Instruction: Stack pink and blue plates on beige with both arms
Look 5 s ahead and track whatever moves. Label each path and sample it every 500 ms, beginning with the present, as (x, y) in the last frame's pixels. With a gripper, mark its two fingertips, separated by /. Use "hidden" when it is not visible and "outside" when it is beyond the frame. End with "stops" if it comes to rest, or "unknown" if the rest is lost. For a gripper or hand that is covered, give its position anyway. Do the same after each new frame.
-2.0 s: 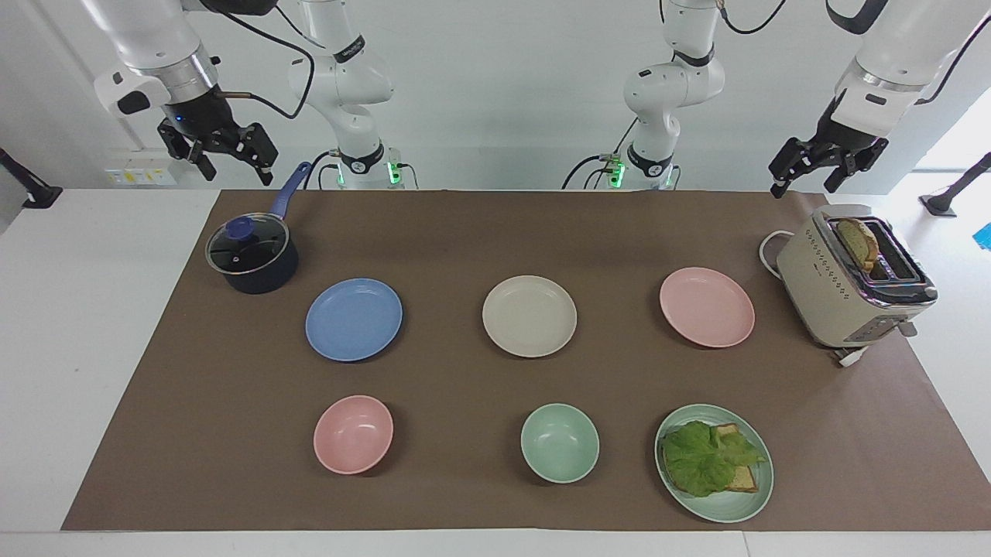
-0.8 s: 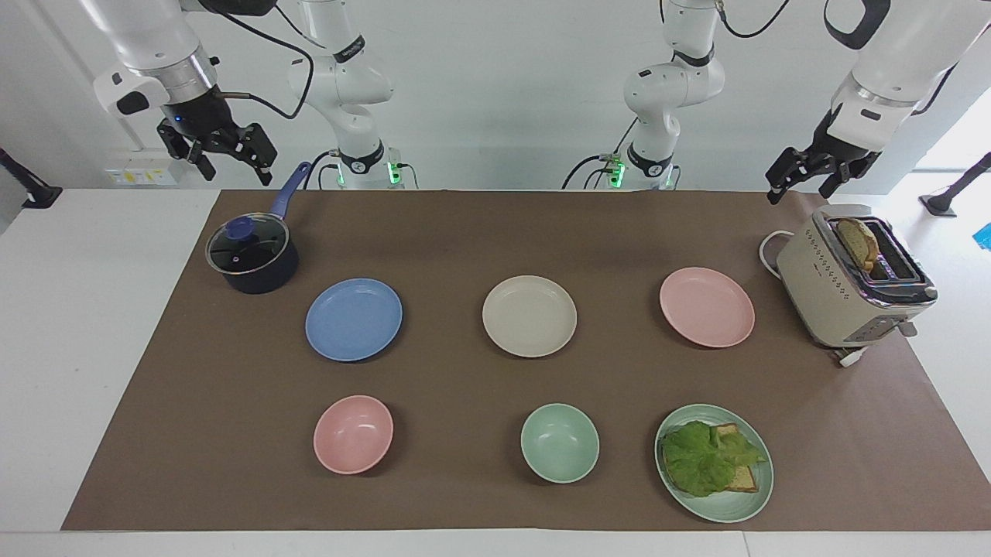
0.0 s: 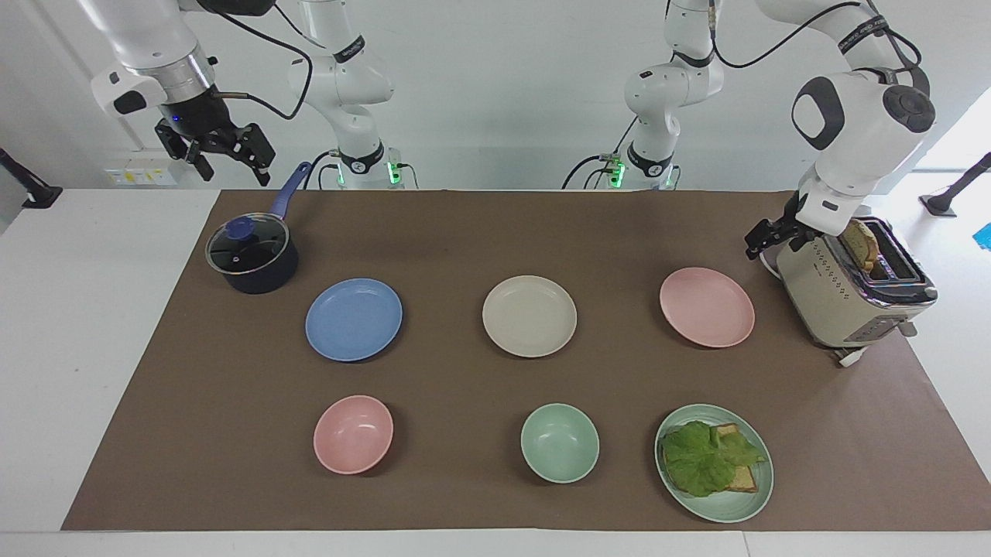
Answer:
pink plate: (706, 306) (706, 306) (706, 306) (706, 306) (706, 306) (703, 302) (694, 285) (633, 280) (577, 285) (541, 297) (530, 305)
robot's left gripper: (752, 255)/(792, 247) (737, 281)/(774, 273) (733, 296)/(767, 288) (730, 297)/(762, 289) (741, 296)/(744, 295) (741, 293)/(742, 292) (741, 272)/(743, 271) (676, 263)/(677, 263) (620, 267)/(621, 267) (582, 282)/(583, 282) (572, 291)/(574, 291)

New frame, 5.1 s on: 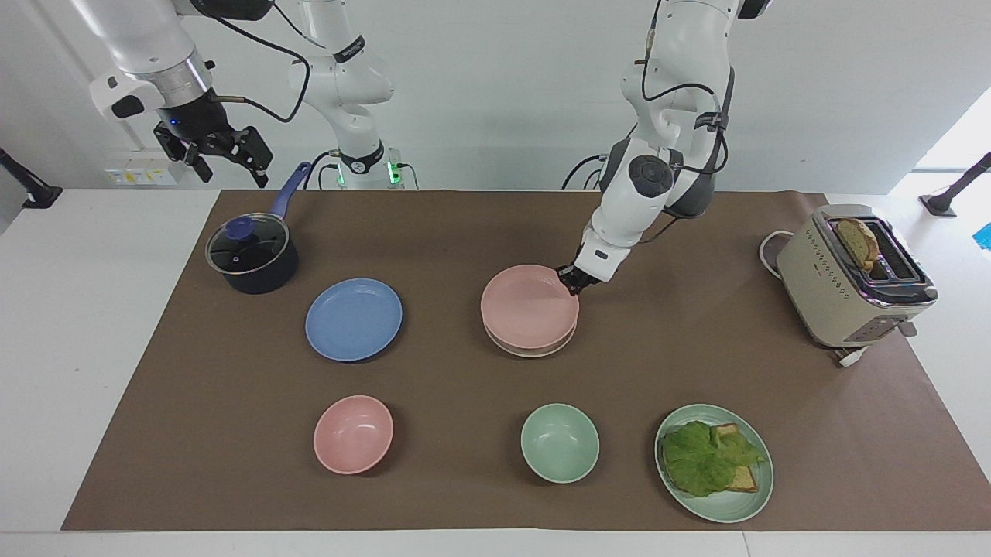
blue plate: (353, 319) (353, 319) (353, 319) (353, 319) (353, 319) (353, 319) (353, 319) (352, 320) (350, 321) (358, 305) (390, 285)
robot's left gripper: (572, 292)/(573, 292) (560, 294)/(587, 289) (604, 297)/(643, 289) (680, 277)/(722, 272) (734, 255)/(780, 250) (774, 233)/(822, 230) stops
robot's right gripper: (210, 178)/(261, 183) (210, 176)/(261, 182) (208, 175)/(260, 180) (216, 206)/(267, 211) (242, 268)/(289, 272) (265, 305)/(308, 309) (280, 317)/(321, 320) (296, 320)/(311, 322) (304, 320)/(307, 321) (306, 303)/(309, 303) (333, 285)/(336, 285)

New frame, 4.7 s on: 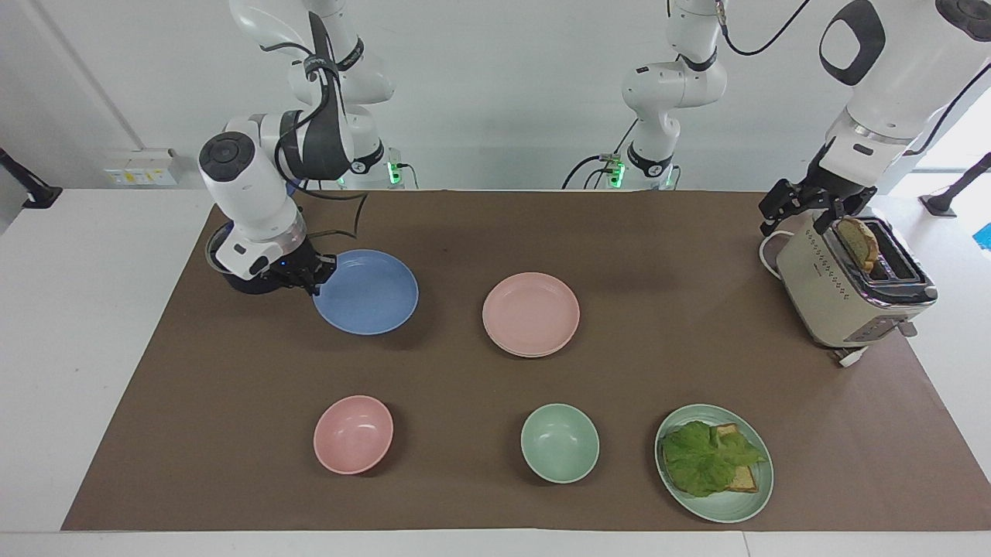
blue plate: (365, 291) (405, 282) (477, 284) (516, 294) (524, 303) stops
robot's right gripper: (313, 292)/(315, 292) (351, 285)/(353, 285) (434, 279)/(437, 279) (469, 294)/(471, 294) (478, 303)/(480, 303) (476, 304)/(478, 304) (473, 305)/(479, 304) (467, 303)/(494, 301) (463, 301)/(504, 297) (376, 292)/(423, 294) (311, 241)/(362, 247)

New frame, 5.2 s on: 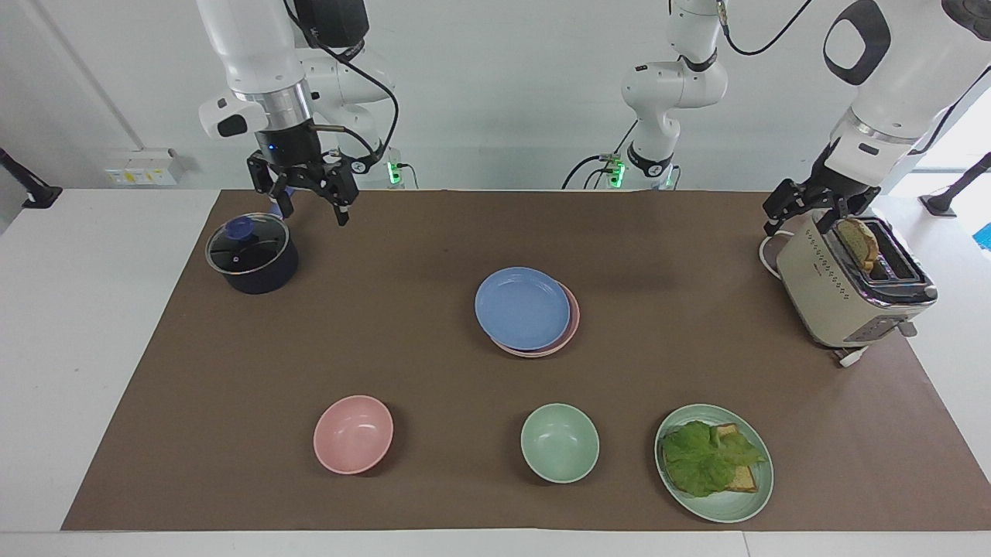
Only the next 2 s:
robot's right gripper: (291, 215)/(343, 223) (239, 183)/(292, 190) (243, 189)/(294, 196) (219, 191)/(272, 195) (216, 196)/(270, 200)

